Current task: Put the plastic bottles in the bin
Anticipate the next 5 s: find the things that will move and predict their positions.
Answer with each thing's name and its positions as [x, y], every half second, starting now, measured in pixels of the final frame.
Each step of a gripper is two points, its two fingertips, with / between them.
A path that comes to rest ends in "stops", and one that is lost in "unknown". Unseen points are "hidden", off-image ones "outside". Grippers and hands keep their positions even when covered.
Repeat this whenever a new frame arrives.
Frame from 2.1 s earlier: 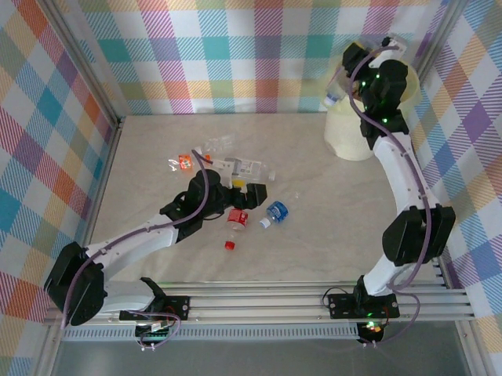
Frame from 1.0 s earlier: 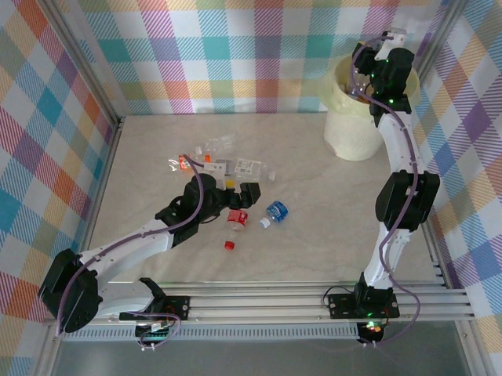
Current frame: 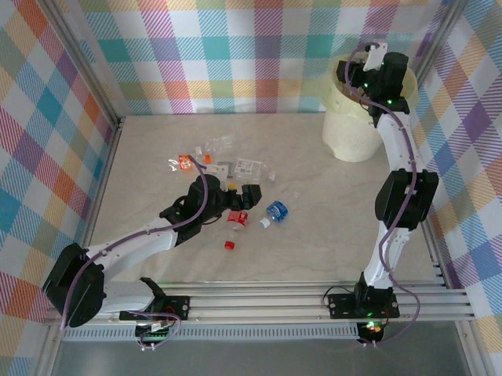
robot's left gripper: [235, 186]/[258, 187] [235, 186]/[258, 187] [223, 185]/[248, 184] [184, 176]/[211, 166] [168, 161]/[192, 148] [175, 144]/[198, 138] [178, 149]/[199, 144] [184, 172]/[205, 167] [192, 176]/[215, 177] [186, 177]/[208, 179] [189, 177]/[204, 178]
robot's right gripper: [341, 62]/[359, 61] [337, 64]/[360, 63] [334, 77]/[358, 80] [319, 117]/[336, 117] [295, 152]/[308, 154] [297, 155]/[311, 157] [298, 158]/[313, 160] [299, 159]/[316, 160] stops

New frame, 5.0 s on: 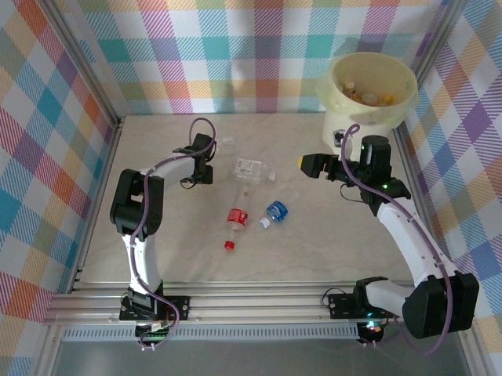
orange-label bottle with orange cap: hidden hidden [249, 152] [275, 153] [281, 153] [289, 149] [302, 136] [340, 92] [375, 66] [379, 63] [355, 89]
robot's left gripper: [189, 177]/[204, 178] [198, 177]/[213, 176] [249, 159]/[262, 164] [271, 161]/[280, 169] [279, 163]/[286, 171] [281, 164]/[289, 172] [261, 159]/[280, 171] [231, 164]/[256, 172] [214, 172]/[241, 177] [207, 175]/[235, 177] [208, 177]/[236, 179]
robot's right gripper: [300, 160]/[318, 160] [301, 159]/[319, 158] [299, 152]/[313, 152] [285, 153]/[295, 152] [279, 151]/[287, 150] [279, 151]/[285, 151] [298, 128]/[308, 131] [338, 77]/[349, 84] [375, 52]/[384, 64] [382, 43]/[395, 58] [376, 51]/[393, 68]

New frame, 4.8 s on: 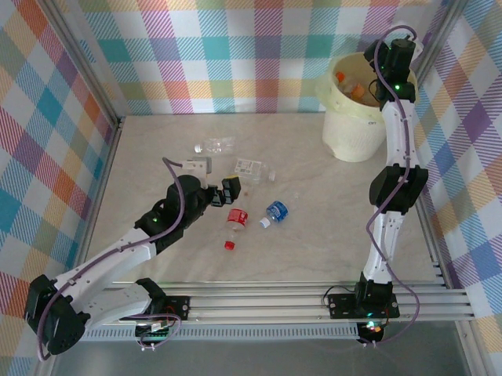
red-label cola bottle: [238, 215] [238, 215] [238, 215] [238, 215] [238, 215] [238, 215] [239, 214] [243, 210] [259, 195] [275, 179] [283, 169]
robot's left gripper: [207, 176]/[235, 178] [206, 181]/[234, 181] [207, 190]/[234, 186] [212, 204]/[238, 200] [222, 214]/[246, 215] [227, 218]/[249, 221] [228, 220]/[246, 223] [231, 213]/[247, 216] [259, 185]/[271, 189] [281, 181]/[290, 189] [280, 179]/[290, 187]
robot's right gripper: [378, 47]/[394, 64] [373, 52]/[393, 68] [367, 61]/[392, 75] [329, 110]/[349, 114] [317, 139]/[336, 141] [316, 144]/[335, 146] [315, 144]/[333, 147] [311, 142]/[327, 145] [292, 152]/[304, 149] [275, 163]/[286, 155] [273, 155]/[281, 152]

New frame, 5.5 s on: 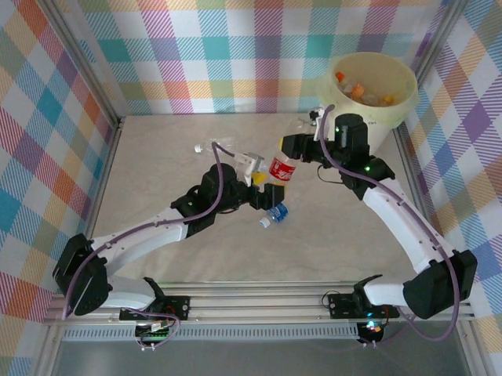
red-label cola bottle: [285, 162] [322, 104] [353, 80] [369, 72] [366, 83] [367, 87] [368, 91] [369, 95] [369, 96] [371, 98] [374, 99]
robot's left gripper: [266, 177]/[285, 187] [243, 179]/[268, 188] [239, 182]/[265, 189] [236, 182]/[262, 189] [235, 183]/[261, 189] [236, 186]/[262, 191] [238, 188]/[264, 193] [239, 188]/[265, 193] [237, 187]/[263, 190] [221, 186]/[247, 182] [217, 191]/[242, 184]
robot's right gripper: [281, 140]/[291, 139] [318, 86]/[331, 86] [367, 38]/[383, 40] [369, 50]/[384, 52] [366, 60]/[382, 60] [354, 73]/[373, 71] [342, 71]/[366, 72] [353, 81]/[370, 83] [352, 87]/[371, 89] [343, 89]/[368, 92] [310, 149]/[328, 163]

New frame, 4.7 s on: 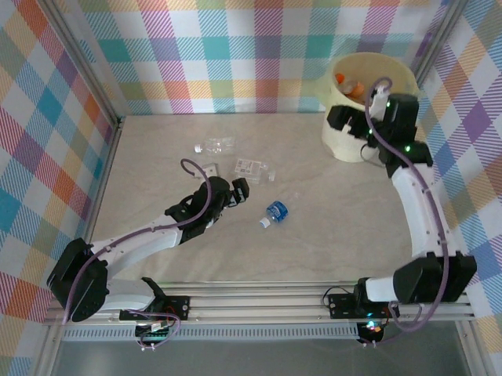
blue-label bottle with white cap: [280, 208] [280, 208] [280, 208] [280, 207] [279, 206] [282, 195] [286, 175] [310, 137] [347, 85] [377, 73] [387, 61]
robot's left gripper: [214, 189]/[240, 182] [229, 193]/[253, 191] [229, 200]/[253, 205] [228, 203]/[252, 208] [230, 200]/[253, 205] [233, 198]/[256, 203] [250, 187]/[270, 192] [253, 179]/[272, 181] [249, 180]/[270, 180] [242, 181]/[263, 181] [243, 186]/[264, 185]
robot's right gripper: [332, 111]/[356, 119] [303, 168]/[321, 186] [285, 189]/[304, 208] [280, 193]/[298, 210] [282, 193]/[295, 206] [283, 190]/[292, 200] [285, 162]/[294, 168] [310, 114]/[321, 120] [359, 67]/[368, 77] [399, 68]/[400, 83] [403, 51]/[401, 69]

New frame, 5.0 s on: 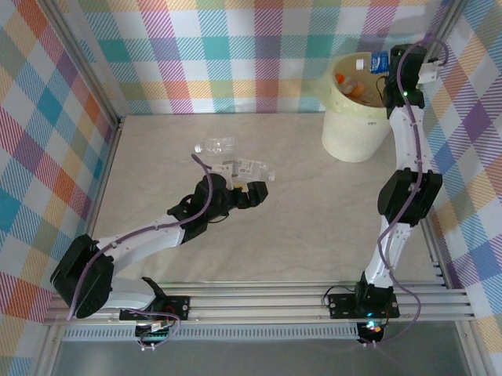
blue-label bottle with white cap: [387, 61] [380, 78] [385, 94] stops
square clear bottle with white label: [253, 171] [253, 171] [253, 171] [253, 171] [253, 171] [253, 171] [253, 174] [253, 186] [259, 201] [261, 202] [267, 204]
robot's left gripper: [243, 187]/[264, 185] [243, 188]/[264, 185] [242, 189]/[264, 185] [237, 182]/[261, 176] [233, 169]/[257, 159] [240, 159]/[262, 150] [239, 163]/[262, 155] [241, 181]/[264, 174] [247, 197]/[273, 191] [236, 192]/[261, 185] [256, 205]/[279, 198]
robot's right gripper: [403, 50]/[401, 69] [396, 47]/[397, 74] [390, 51]/[400, 79] [376, 54]/[396, 76] [334, 100]/[355, 106] [315, 148]/[331, 154] [314, 151]/[330, 159] [310, 154]/[326, 162] [307, 156]/[322, 166] [306, 159]/[321, 169] [305, 164]/[320, 174]

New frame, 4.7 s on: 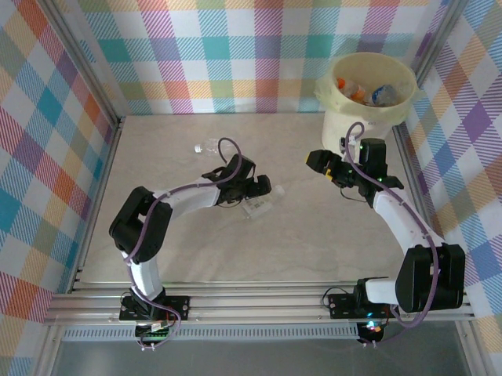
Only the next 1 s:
square clear bottle with white label: [261, 202] [271, 205] [281, 208]
robot's left gripper: [242, 194]/[266, 187] [268, 214]/[291, 208] [257, 216]/[281, 208]
robot's right gripper: [306, 160]/[321, 170] [304, 166]/[320, 177] [297, 176]/[315, 185]

